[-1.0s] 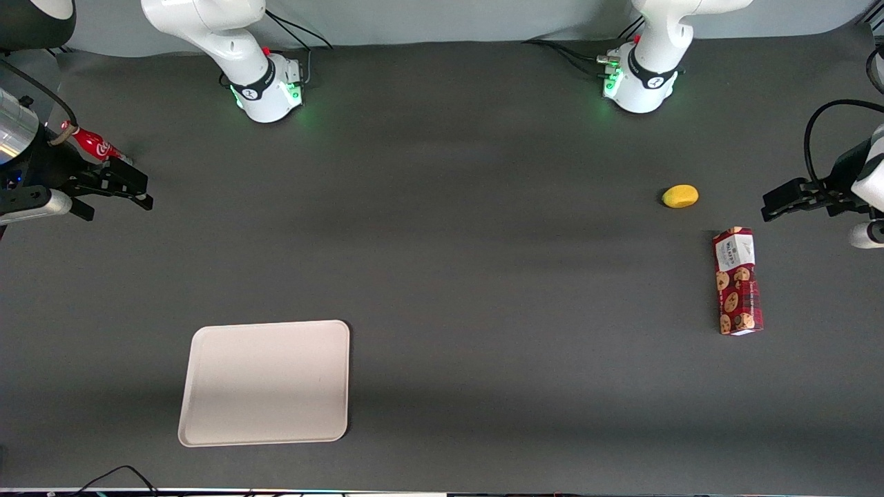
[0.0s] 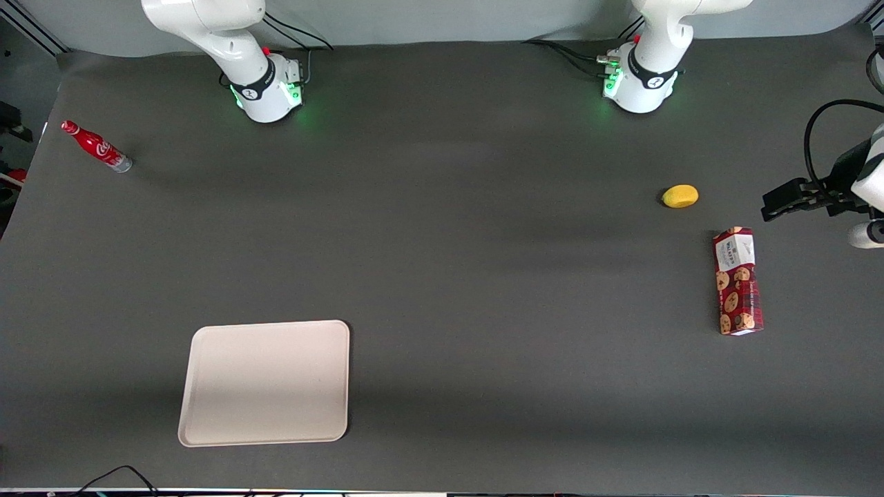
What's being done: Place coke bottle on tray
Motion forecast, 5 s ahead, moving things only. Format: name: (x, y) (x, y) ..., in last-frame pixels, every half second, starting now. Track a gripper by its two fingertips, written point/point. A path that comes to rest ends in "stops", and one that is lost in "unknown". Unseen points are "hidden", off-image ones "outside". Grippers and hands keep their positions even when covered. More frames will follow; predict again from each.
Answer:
gripper: outside/(34, 141) outside/(31, 123) (30, 135)/(69, 124) (56, 126)/(91, 116) (53, 124)/(88, 113) (56, 127)/(87, 117) (70, 128)/(83, 123) (76, 129)/(78, 129) (61, 133)/(88, 122) (64, 133)/(87, 124) (71, 132)/(82, 127)

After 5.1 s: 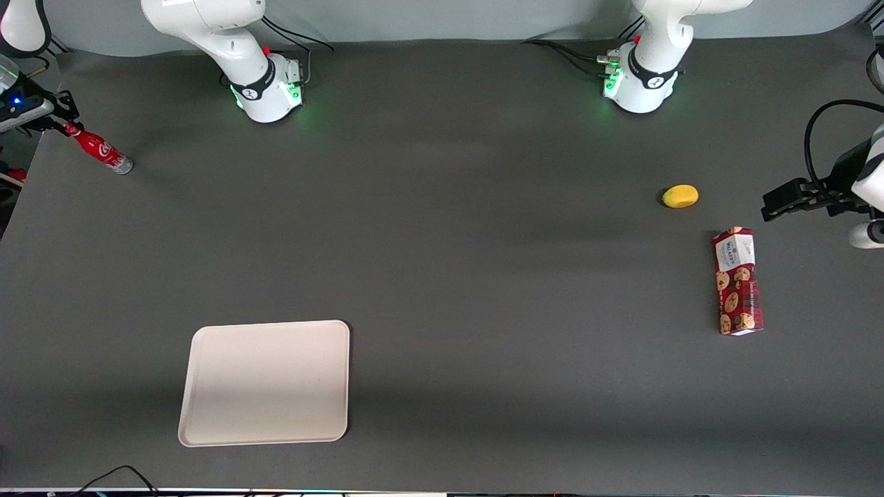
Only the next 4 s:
red coke bottle: (101, 149) (54, 151) (62, 178) (121, 281) (173, 349) (184, 368) stops
gripper: (71, 134)/(82, 129) (15, 133)/(30, 126) (13, 155)/(31, 145) (73, 273)/(90, 261) (141, 348)/(154, 338) (154, 364)/(167, 355) (140, 377)/(172, 354) (99, 313)/(147, 290) (96, 172)/(149, 158)

